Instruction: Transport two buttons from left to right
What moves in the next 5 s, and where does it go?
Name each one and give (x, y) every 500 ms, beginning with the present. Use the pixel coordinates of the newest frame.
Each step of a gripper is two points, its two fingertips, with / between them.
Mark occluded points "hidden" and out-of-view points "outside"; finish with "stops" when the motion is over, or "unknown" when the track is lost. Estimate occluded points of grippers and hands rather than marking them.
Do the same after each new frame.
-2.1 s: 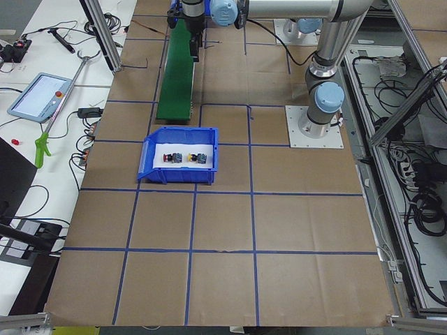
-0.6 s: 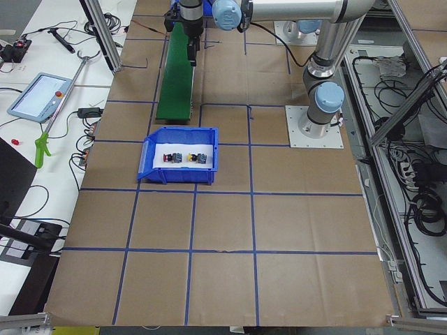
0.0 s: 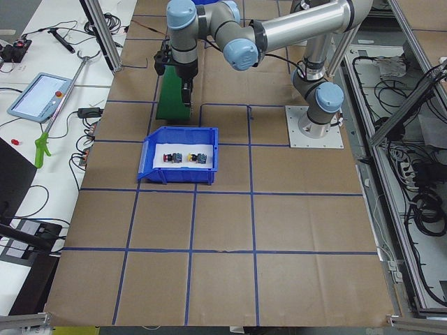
yellow push button: (197, 158) (197, 158) (197, 158) (197, 158) (197, 158) (197, 158) (197, 158) (197, 158) (197, 157) (196, 156) (191, 134)
robot's left gripper: (189, 107)/(191, 89) (200, 131)/(203, 111) (200, 142)/(202, 123) (198, 152)/(200, 134) (194, 159)/(197, 141) (193, 162)/(196, 144) (196, 166)/(199, 149) (197, 165)/(199, 151) (197, 162)/(198, 155) (196, 156)/(197, 148) (194, 140)/(195, 132)

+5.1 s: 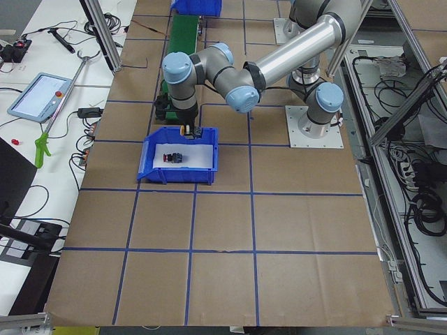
yellow push button: (191, 131) (182, 113) (173, 95) (170, 88) (173, 93) (174, 93) (175, 92) (175, 90) (176, 87) (176, 84) hidden
robot's left gripper: (193, 139)/(194, 131) (178, 115)/(178, 107) (169, 91)/(170, 84) (171, 95)/(171, 89) (175, 99)/(175, 93) (176, 100)/(176, 94) (174, 101)/(175, 88) (173, 88)/(174, 74) (176, 88)/(176, 73) (174, 115)/(176, 98) (175, 138)/(177, 120)

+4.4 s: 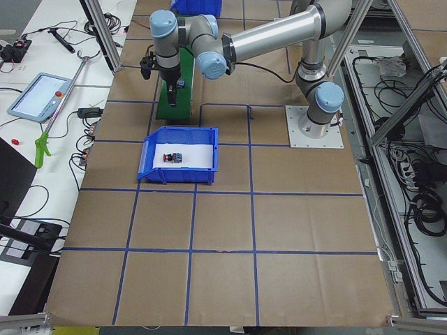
yellow push button: (176, 84) hidden hidden hidden (178, 70) (178, 68) (179, 65) (179, 62) hidden hidden hidden
red push button: (172, 158) (172, 158) (172, 158) (172, 158) (172, 158) (172, 157) (172, 156) (172, 156) (178, 135) (177, 118) (174, 102)
robot's left gripper: (174, 106)/(175, 89) (175, 134)/(177, 116) (172, 146)/(175, 128) (170, 154)/(173, 137) (169, 162)/(172, 145) (170, 165)/(172, 148) (170, 164)/(172, 152) (170, 157)/(171, 151) (177, 137)/(178, 130) (177, 118)/(177, 112) (175, 92)/(175, 87)
robot's right gripper: (219, 0)/outside (218, 1)/outside (211, 7)/outside (203, 15)/(205, 7) (198, 19)/(200, 11) (196, 22)/(198, 13) (195, 23)/(196, 15) (194, 25)/(196, 17) stops

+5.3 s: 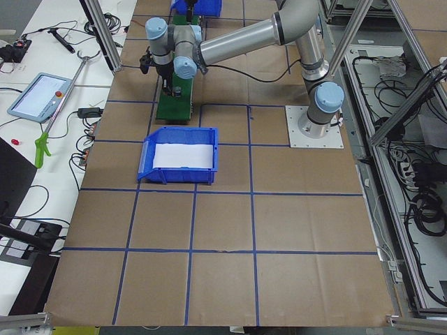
red push button: (172, 91) (172, 96) (173, 94) (173, 91) (174, 88) (175, 84) (175, 80) (175, 76) (176, 73) (176, 70) (177, 67)
robot's left gripper: (171, 93)/(172, 88) (170, 98)/(171, 93) (169, 99)/(171, 90) (173, 85)/(175, 71) (192, 68)/(194, 54) (204, 64)/(205, 50) stops
robot's right gripper: (190, 28)/(192, 20) (188, 30)/(190, 22) (186, 32)/(188, 24) (185, 33)/(188, 24) (186, 34)/(188, 25) (186, 35)/(188, 26) (185, 38)/(187, 29) (185, 35)/(188, 27) (190, 32)/(191, 28) (190, 12)/(191, 8) outside

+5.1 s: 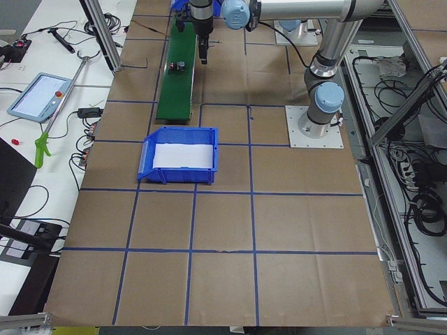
red push button: (177, 66) (177, 63) (177, 61) (178, 57) (179, 54) (179, 51) (179, 48) (180, 45) (180, 42) (180, 40) (181, 37)
robot's right gripper: outside outside outside outside (212, 2)/outside (211, 2)/outside outside outside outside (182, 7)/outside (184, 19)/(185, 11)

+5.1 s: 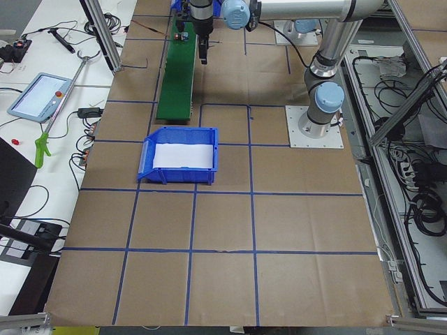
robot's right gripper: (184, 20)/(185, 12) (185, 26)/(186, 18) (185, 31)/(186, 23) (185, 34)/(186, 27) (185, 33)/(187, 26) (188, 30)/(189, 26) (191, 23)/(192, 19) (186, 2)/outside outside outside outside

